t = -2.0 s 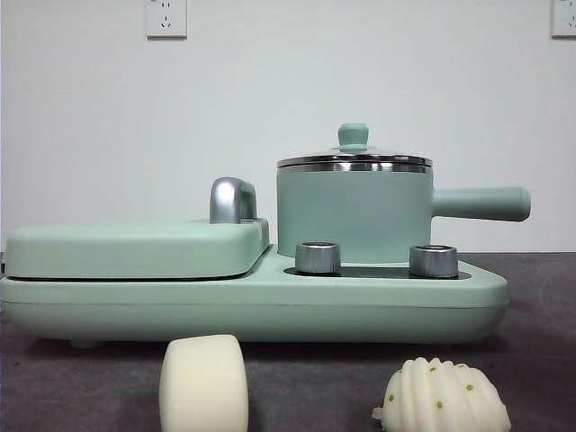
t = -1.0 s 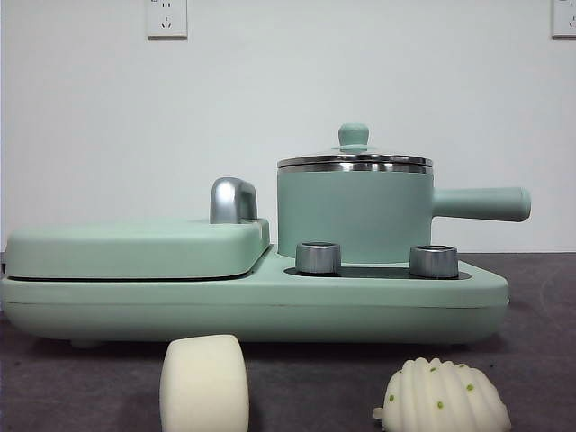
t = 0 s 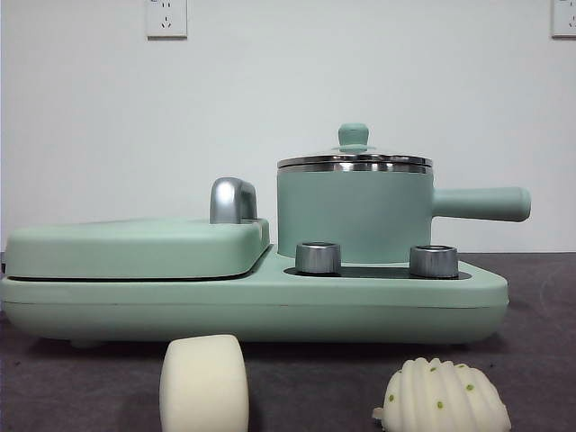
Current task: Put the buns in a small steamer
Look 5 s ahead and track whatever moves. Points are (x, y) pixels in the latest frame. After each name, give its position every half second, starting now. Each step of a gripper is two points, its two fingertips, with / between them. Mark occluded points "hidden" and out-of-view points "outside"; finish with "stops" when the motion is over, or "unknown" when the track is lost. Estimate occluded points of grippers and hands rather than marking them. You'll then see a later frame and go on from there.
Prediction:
glass pot lid with green knob: (355, 156) (355, 156) (355, 156) (355, 156) (355, 156) (355, 156) (355, 156) (355, 156) (355, 144) (332, 102) (244, 79)
left gripper: outside outside (54, 8)/(93, 0) (134, 17)/(181, 0) (227, 49)/(282, 9) (292, 98)/(351, 60) (325, 144)/(376, 127) (338, 141)/(371, 131) (341, 132)/(365, 125) (318, 85)/(342, 78) (234, 63)/(255, 58)

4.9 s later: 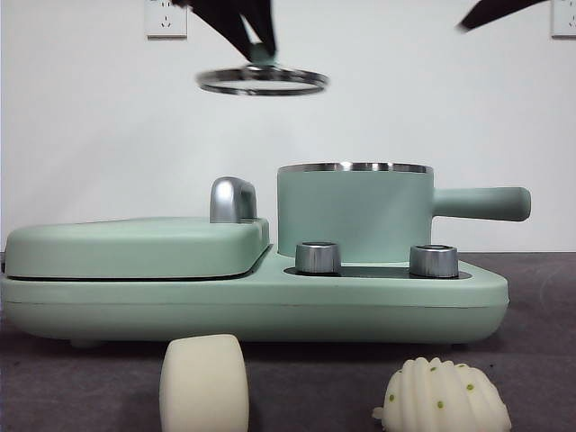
glass pot lid with green knob: (262, 77) (200, 84) (192, 84) (186, 85) (179, 86) stops
smooth white bun: (204, 389) (204, 389) (213, 387) (276, 174) (329, 154) hidden hidden hidden hidden hidden hidden
ridged bun with green specks: (444, 402) (444, 402) (444, 402) (444, 402) (444, 402) (444, 402) (444, 402) (444, 402) (444, 402) (442, 401) (406, 220)
left gripper: (252, 61)/(273, 55) (191, 68)/(212, 65) (183, 69)/(206, 66) (177, 70)/(199, 66) (171, 71)/(193, 68) stops
right gripper: (383, 0)/(460, 28) (151, 252)/(285, 275) (174, 371)/(258, 357) (248, 176)/(303, 167) (312, 157)/(346, 153) (321, 194)/(361, 195) (291, 130)/(349, 149) (386, 34)/(445, 64) (432, 257)/(504, 249) (420, 418)/(491, 385) (381, 238)/(440, 222)

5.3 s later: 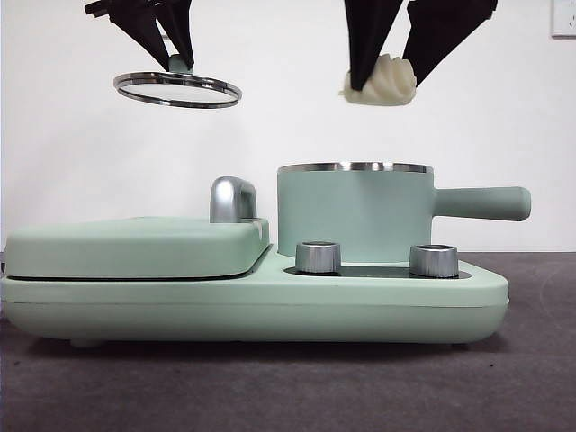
glass pot lid with green knob: (178, 86) (180, 86) (180, 86) (185, 86) (220, 81) (290, 71) (354, 76) (365, 129) (353, 145) (355, 151) (356, 157)
ridged bun with green specks: (380, 82) (392, 175) hidden hidden hidden hidden hidden hidden hidden hidden hidden
left gripper: (170, 71)/(192, 68) (172, 70)/(193, 67) (172, 70)/(193, 67) (177, 69)/(199, 67) (210, 62)/(233, 60) (275, 46)/(302, 45) (335, 48)/(367, 46) (348, 107)/(377, 104) (339, 128)/(365, 124) (340, 136)/(365, 131) (335, 147)/(370, 138)
right gripper: (356, 90)/(410, 87) (373, 180)/(406, 177) (372, 198)/(405, 195) (364, 155)/(420, 157) (375, 94)/(431, 104) outside outside outside outside outside outside

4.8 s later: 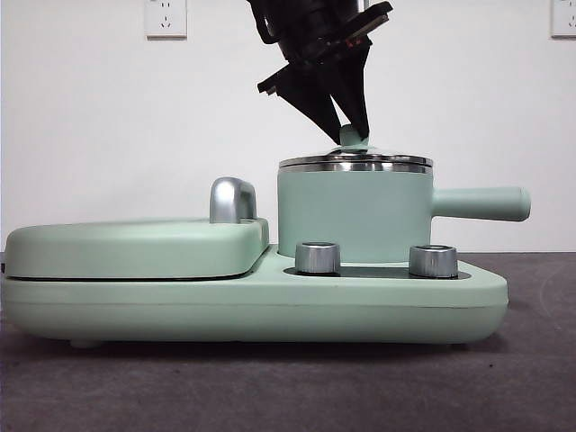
left gripper: (340, 144)/(365, 139) (328, 151)/(378, 136) outside outside outside outside outside outside outside outside outside

